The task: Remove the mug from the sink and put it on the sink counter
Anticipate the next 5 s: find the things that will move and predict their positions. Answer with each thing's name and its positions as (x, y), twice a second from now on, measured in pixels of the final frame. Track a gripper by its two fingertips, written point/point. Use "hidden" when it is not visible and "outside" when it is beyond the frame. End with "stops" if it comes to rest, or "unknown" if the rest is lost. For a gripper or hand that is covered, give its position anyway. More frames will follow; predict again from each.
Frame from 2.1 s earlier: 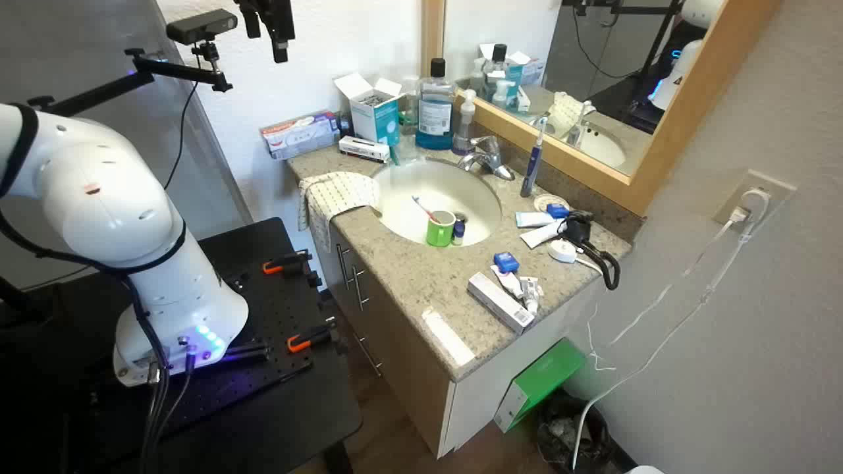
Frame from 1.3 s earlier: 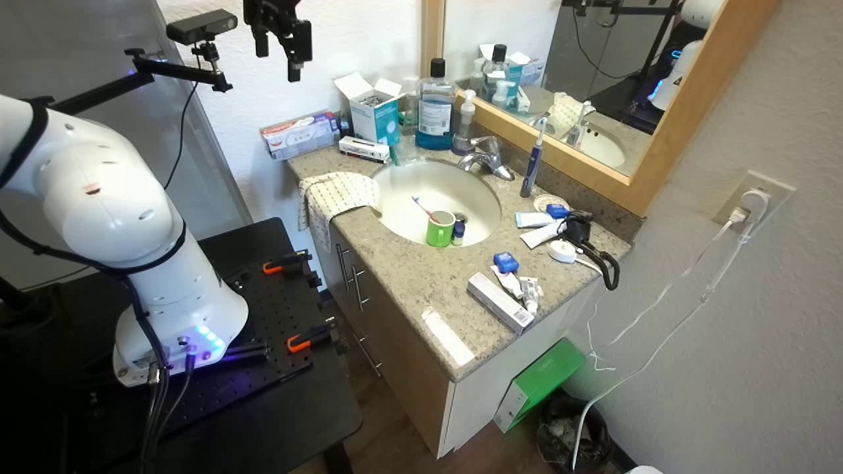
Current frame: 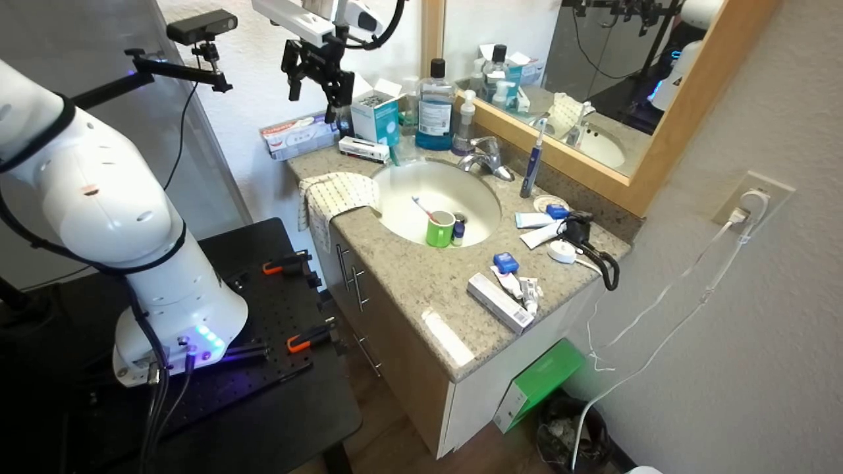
gripper: (327, 122)/(294, 101) (360, 144)/(325, 127) (379, 184)/(343, 168) (382, 190)/(347, 174) (395, 197)/(358, 185) (411, 214)/(378, 199) (413, 215)/(380, 201) (434, 223)/(401, 214) (445, 232)/(414, 227) (450, 234)/(420, 229) (451, 239)/(425, 235)

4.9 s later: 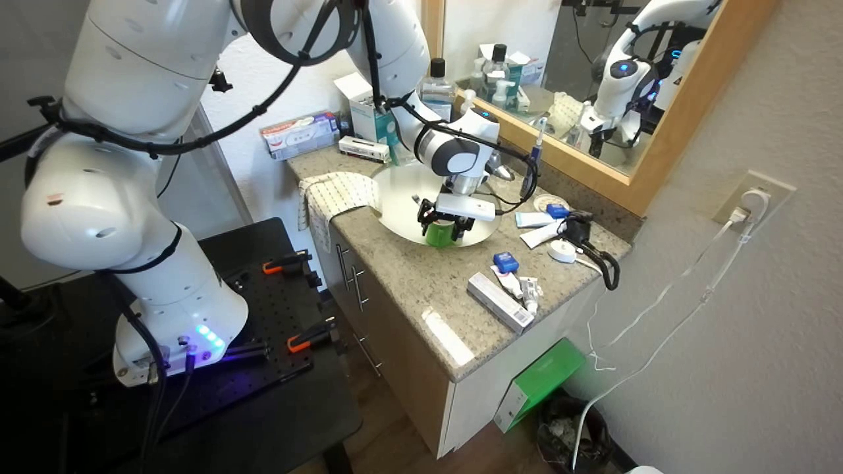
green mug: (440, 229) (440, 229) (440, 228) (436, 217) (437, 205) (442, 195) (458, 190) (481, 196) (506, 205) (530, 214) (537, 232)
pink and white toothbrush: (428, 213) (428, 213) (429, 212) (427, 201) (427, 186) (430, 172) (447, 165) hidden hidden hidden hidden
gripper: (452, 238)/(424, 233) (443, 241)/(432, 239) (441, 239)/(436, 238) (439, 227)/(434, 227) (439, 216)/(434, 215) (441, 203)/(435, 201) (454, 202)/(448, 199) (473, 211)/(467, 208) (497, 213)/(491, 209) (517, 226)/(511, 223) (522, 249)/(517, 245)

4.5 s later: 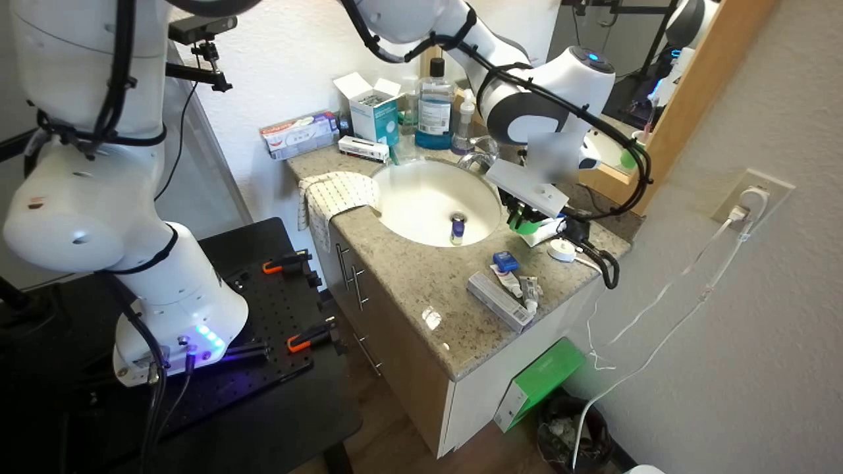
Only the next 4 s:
green mug: (529, 213) (537, 231) (544, 248) (547, 253) stops
gripper: (516, 225)/(510, 221) (522, 248)/(517, 243) (530, 259)/(525, 254) (533, 263)/(528, 258) (534, 263)/(528, 258) (540, 269)/(521, 252) (545, 269)/(513, 243) (524, 266)/(489, 242) (490, 253)/(449, 238)

